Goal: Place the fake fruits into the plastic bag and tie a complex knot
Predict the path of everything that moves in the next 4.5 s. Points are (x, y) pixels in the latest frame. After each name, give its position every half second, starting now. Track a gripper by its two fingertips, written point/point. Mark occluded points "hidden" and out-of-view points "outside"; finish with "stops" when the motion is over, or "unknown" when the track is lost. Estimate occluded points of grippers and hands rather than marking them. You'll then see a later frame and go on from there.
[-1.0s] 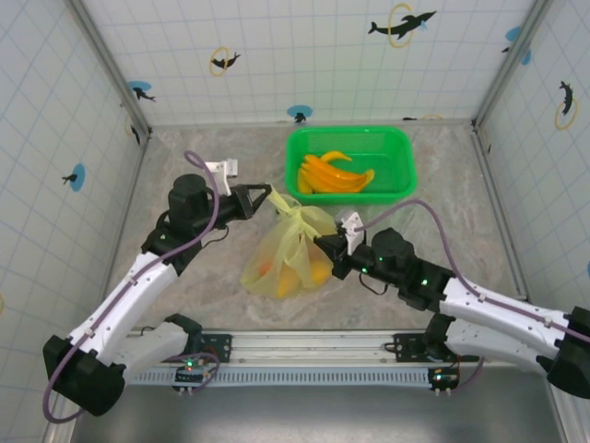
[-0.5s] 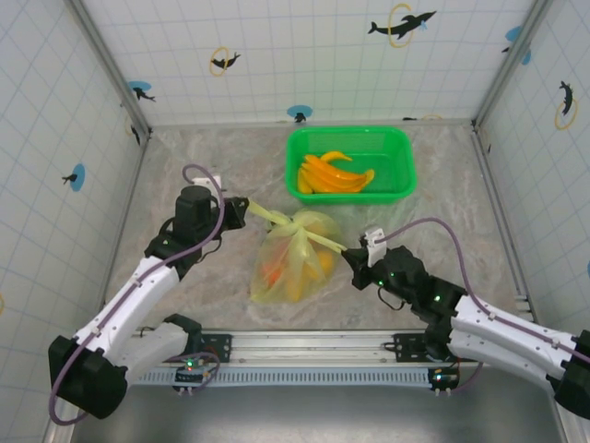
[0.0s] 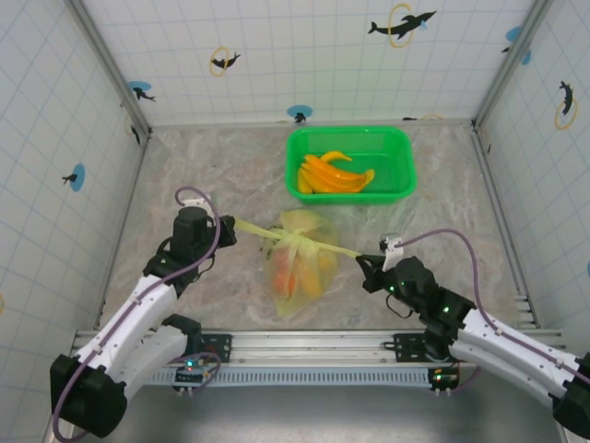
robot's left gripper: (230, 219)/(230, 219) (229, 226)/(229, 226) (227, 221)/(233, 219) (217, 199)/(244, 195) (205, 179)/(236, 178) (187, 217)/(219, 215) (175, 241)/(205, 234) (175, 234)/(205, 228) stops
robot's right gripper: (359, 256)/(359, 256) (371, 253)/(371, 253) (360, 252)/(369, 251) (344, 244)/(372, 231) (357, 209)/(393, 197) (393, 224)/(428, 221) (414, 237)/(447, 240) (412, 223)/(443, 226) (399, 225)/(430, 224) (407, 225)/(440, 228)

